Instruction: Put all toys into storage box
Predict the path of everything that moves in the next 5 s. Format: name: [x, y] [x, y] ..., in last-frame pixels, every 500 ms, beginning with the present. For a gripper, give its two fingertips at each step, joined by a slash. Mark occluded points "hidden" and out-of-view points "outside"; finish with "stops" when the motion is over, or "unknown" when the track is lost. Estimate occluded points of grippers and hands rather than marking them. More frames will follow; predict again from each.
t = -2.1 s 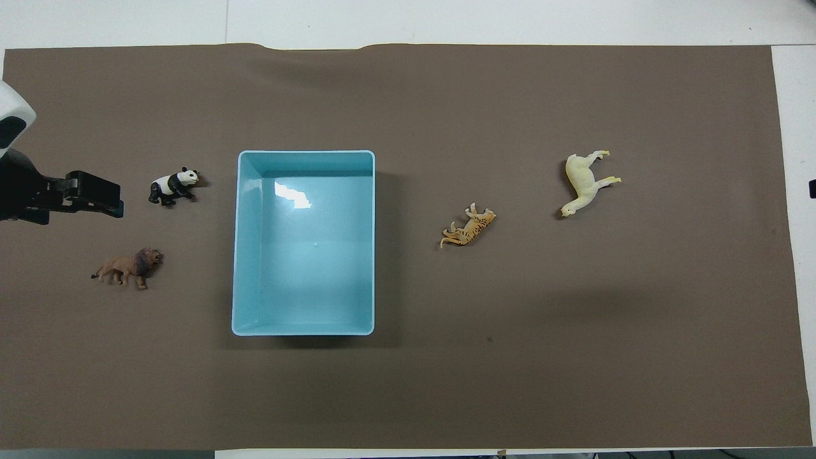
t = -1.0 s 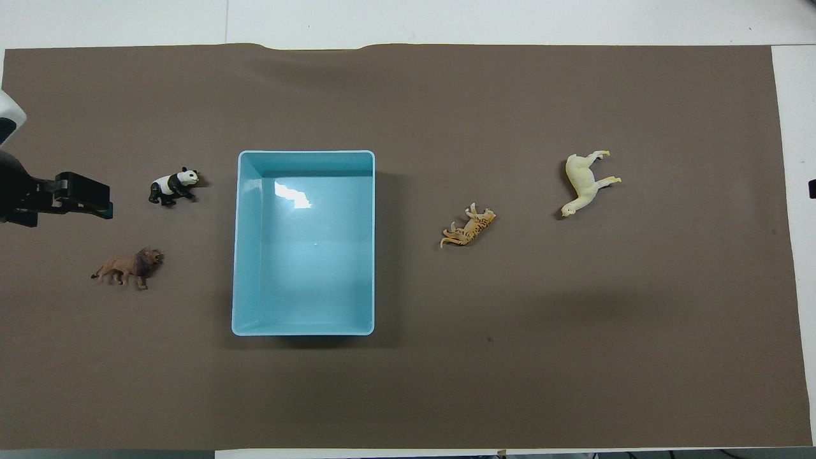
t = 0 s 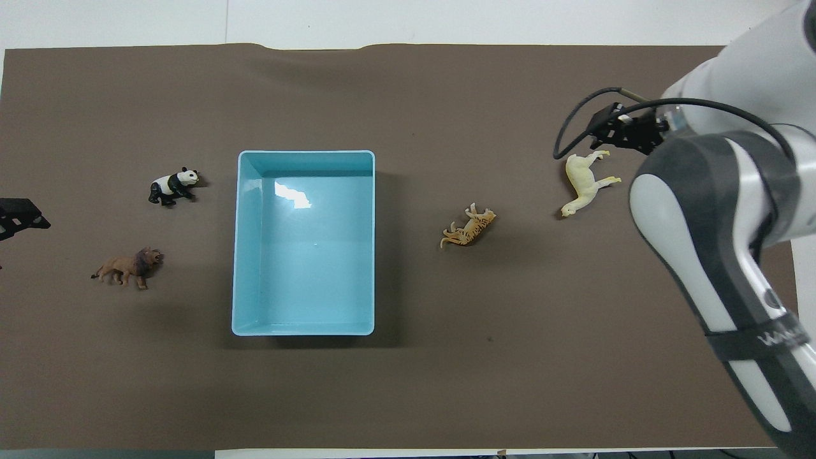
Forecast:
brown toy lion: [131, 266] [131, 266] [131, 266] [131, 266] [131, 266] [132, 264] [125, 251] [127, 223] [223, 194] [311, 233] [311, 233]
orange toy tiger: [469, 227] [469, 227] hidden hidden [469, 227] [468, 226] [464, 224] [472, 217] [510, 186] [551, 172] [527, 172]
robot's left gripper: [49, 220]/[12, 265] [93, 231]/[73, 277] [112, 236]/[98, 281] [119, 235]/[107, 279] [121, 236]/[112, 278] [121, 244]/[117, 266] [115, 241]/[112, 255] [115, 185]/[110, 203] [259, 188]/[251, 207] [235, 171]/[218, 223] [140, 144]/[136, 198]
robot's right gripper: [611, 170]/[563, 142] [523, 185]/[486, 148] [478, 208]/[447, 174] [485, 222]/[454, 191] [485, 226]/[455, 194] [481, 226]/[462, 203] [471, 223]/[462, 213] [483, 209]/[474, 199] [549, 173]/[536, 163] [552, 167]/[539, 157] [418, 185]/[404, 173]

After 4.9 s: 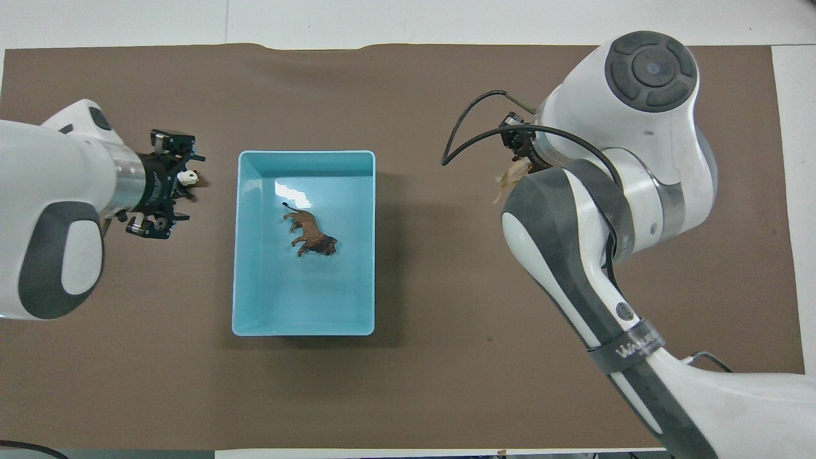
orange toy tiger: [527, 172] hidden hidden [334, 208] stops
toy panda: [175, 186] [175, 186] [175, 186] [175, 186] [173, 183] [189, 175] [242, 170] [267, 207] [274, 236] stops
cream toy horse: hidden [585, 182] [585, 182] [585, 182] hidden [585, 182] [585, 182] [588, 180] [589, 178] [544, 154] [351, 180]
robot's left gripper: [140, 146]/[136, 200] [130, 144]/[134, 193] [153, 156]/[158, 201] [165, 160]/[171, 204] [170, 169]/[175, 202] [163, 153]/[166, 178] [248, 150]/[240, 180] [275, 193]/[264, 223] [223, 168]/[197, 221] [173, 181]/[117, 218] [127, 193]/[54, 211]
robot's right gripper: [442, 180]/[429, 169] [337, 209]/[325, 200] [352, 218]/[319, 189] [493, 150]/[442, 124] [578, 143]/[527, 149] [612, 163]/[567, 176] [604, 165]/[561, 181] [600, 170]/[569, 181] [594, 172]/[575, 179] [522, 141]/[498, 143] [374, 178]/[351, 171]

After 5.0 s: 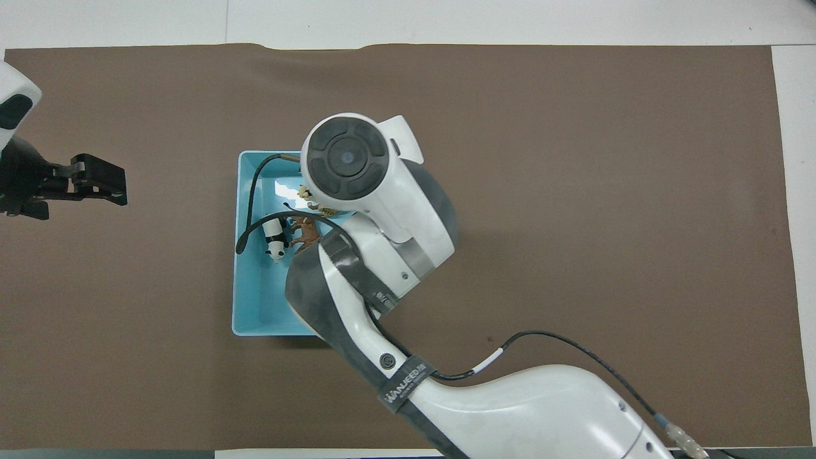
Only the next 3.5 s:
orange toy tiger: [335, 203] hidden hidden [333, 184] stops
cream toy horse: [324, 186] hidden [324, 223] stops
robot's left gripper: [121, 195]/[48, 211] [114, 205]/[41, 215] [117, 207]/[44, 216] [115, 208]/[42, 217] [125, 208]/[53, 212] [138, 196]/[69, 196] [138, 197]/[69, 195] [149, 201]/[81, 197]
robot's right gripper: [363, 184]/[340, 177] [327, 224]/[293, 210] [374, 188]/[324, 163] [561, 89]/[501, 79] [727, 82]/[663, 77] outside/[772, 155] outside/[794, 201] outside/[803, 180]

